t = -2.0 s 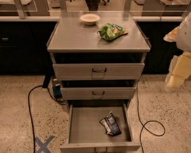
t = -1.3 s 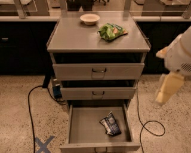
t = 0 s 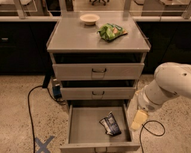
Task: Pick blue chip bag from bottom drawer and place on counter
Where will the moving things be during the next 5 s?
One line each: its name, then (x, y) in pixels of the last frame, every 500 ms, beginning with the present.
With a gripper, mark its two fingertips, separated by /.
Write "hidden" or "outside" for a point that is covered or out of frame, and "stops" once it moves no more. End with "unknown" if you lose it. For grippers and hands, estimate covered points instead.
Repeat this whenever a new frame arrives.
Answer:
robot gripper: (132, 130)/(136, 93) (125, 132)/(131, 101) (119, 132)/(125, 102) (115, 133)/(122, 105) (115, 134)/(124, 109) (113, 140)/(122, 117) (110, 145)/(119, 123) (103, 144)/(111, 124) (99, 145)/(106, 125) (98, 144)/(105, 125) (99, 143)/(107, 123)

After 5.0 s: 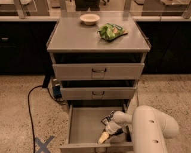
blue chip bag: (113, 124) (113, 123) (113, 123) (114, 123) (113, 122) (113, 122) (111, 123) (111, 124) (111, 122) (111, 120) (110, 117)
robot gripper: (99, 143)/(107, 123) (104, 138)/(113, 120) (106, 135)/(115, 118) (104, 136)/(113, 118) (103, 133)/(112, 116) (104, 130)/(111, 116) (106, 127)/(109, 121) (107, 126)/(109, 122) (109, 122)/(110, 119) (110, 118)/(111, 115) (109, 115)/(111, 112)

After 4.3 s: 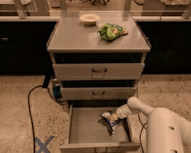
blue chip bag: (111, 120) (110, 118) (109, 116) (109, 111) (110, 101) (110, 97) (111, 90) (110, 72) (109, 58) (111, 54) (110, 46)
robot gripper: (110, 118)/(111, 115) (110, 116)/(111, 113) (109, 114)/(111, 110) (109, 109)/(111, 105) (111, 98)/(113, 94) (112, 94)/(113, 90) (113, 87)/(114, 82) (112, 70)/(113, 65) (111, 55)/(113, 50) (113, 51)/(114, 46) (112, 43)/(114, 38)

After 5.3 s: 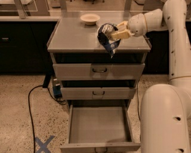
blue chip bag: (109, 39) (115, 34) (120, 30) (125, 27) (126, 29) (127, 32) (127, 34) (127, 36) (126, 37) (125, 38) (124, 39)
robot gripper: (111, 36)/(113, 30) (116, 32)/(118, 26) (122, 28)/(124, 23) (126, 26)/(128, 21) (127, 27)/(130, 23) (128, 30)/(130, 25) (127, 32)/(130, 28) (126, 34)/(129, 30) (125, 37)/(130, 29) (124, 41)/(131, 27) (123, 45)/(131, 25)

